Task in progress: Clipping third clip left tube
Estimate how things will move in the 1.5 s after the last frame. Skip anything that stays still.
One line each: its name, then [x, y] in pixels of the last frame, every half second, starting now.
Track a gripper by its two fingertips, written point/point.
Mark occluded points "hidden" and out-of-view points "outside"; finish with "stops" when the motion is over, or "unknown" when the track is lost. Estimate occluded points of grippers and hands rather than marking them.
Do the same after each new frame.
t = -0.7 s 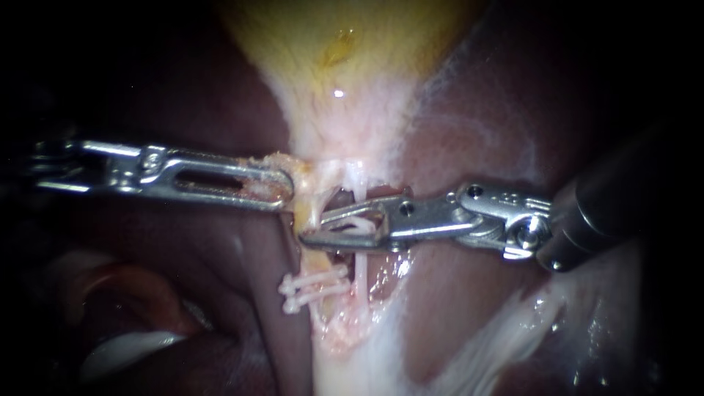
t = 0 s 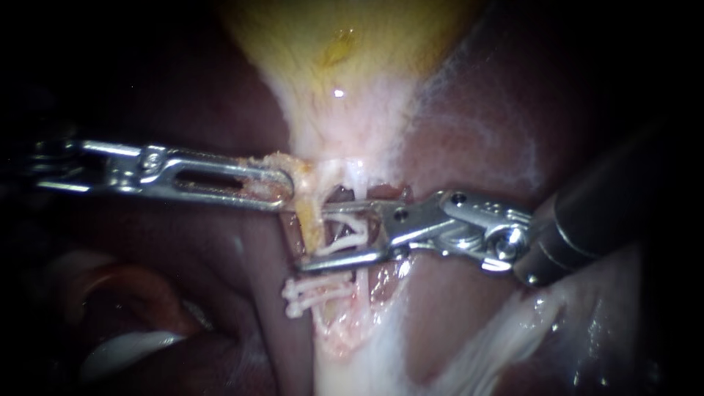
white plastic clip: [334, 233] [320, 240] [304, 243] [294, 242]
right gripper: [295, 265]/[301, 212] [280, 275]/[285, 217] [263, 277]/[267, 221] [253, 273]/[256, 223]

